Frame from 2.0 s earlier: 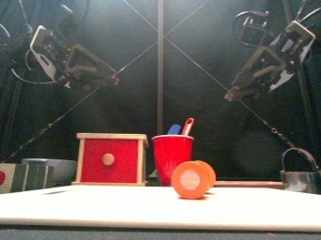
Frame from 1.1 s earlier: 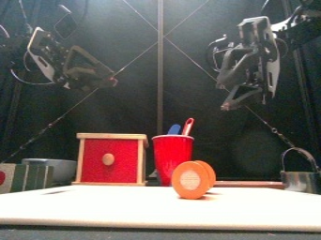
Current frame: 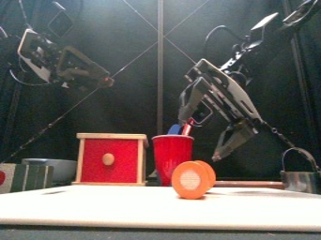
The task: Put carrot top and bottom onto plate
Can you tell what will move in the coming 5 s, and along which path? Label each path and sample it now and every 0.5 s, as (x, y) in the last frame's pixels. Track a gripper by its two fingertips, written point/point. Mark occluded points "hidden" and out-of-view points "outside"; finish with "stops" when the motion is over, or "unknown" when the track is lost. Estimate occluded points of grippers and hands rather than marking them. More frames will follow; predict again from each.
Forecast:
orange toy carrot top with green leaves: (197, 177) (197, 177) (197, 177) (197, 177) (197, 177) (197, 177) (197, 177) (197, 177) (221, 146) (222, 165) (221, 174)
left gripper: (113, 81)/(112, 84) (112, 79)/(111, 82) (111, 77)/(110, 81) (110, 76)/(109, 79) (108, 74)/(107, 78) (108, 75)/(107, 78) (108, 75)/(107, 78) (107, 75)/(106, 79) stops
right gripper: (181, 125)/(214, 160) (194, 134)/(229, 152) (187, 150)/(227, 165) (181, 166)/(225, 177) (174, 181)/(224, 190) (174, 183)/(225, 191) (173, 180)/(225, 187) (181, 179)/(213, 184) (212, 146)/(236, 149) (212, 167)/(233, 169) (210, 167)/(235, 171)

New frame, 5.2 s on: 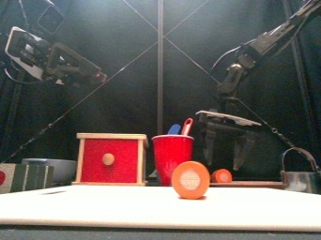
orange toy carrot bottom: (190, 180) (190, 180) (190, 180) (201, 180) (213, 160) (225, 134) (230, 152) (229, 167) (224, 174) (220, 175) (220, 175)
left gripper: (106, 77)/(105, 80) (106, 76)/(105, 80) (102, 78)/(101, 81) (99, 73)/(98, 76) (98, 71)/(97, 74) (98, 71)/(97, 74) (97, 71)/(96, 75) (97, 72)/(96, 75) (97, 72)/(96, 76) (97, 72)/(96, 76) (102, 66)/(101, 69)
right gripper: (209, 165)/(236, 170) (203, 137)/(243, 151) (178, 150)/(237, 166) (180, 178)/(228, 187) (193, 168)/(229, 172) (211, 139)/(236, 141) (218, 155)/(240, 158) (217, 167)/(238, 172) (214, 157)/(235, 166) (213, 132)/(233, 147) (213, 81)/(214, 102)

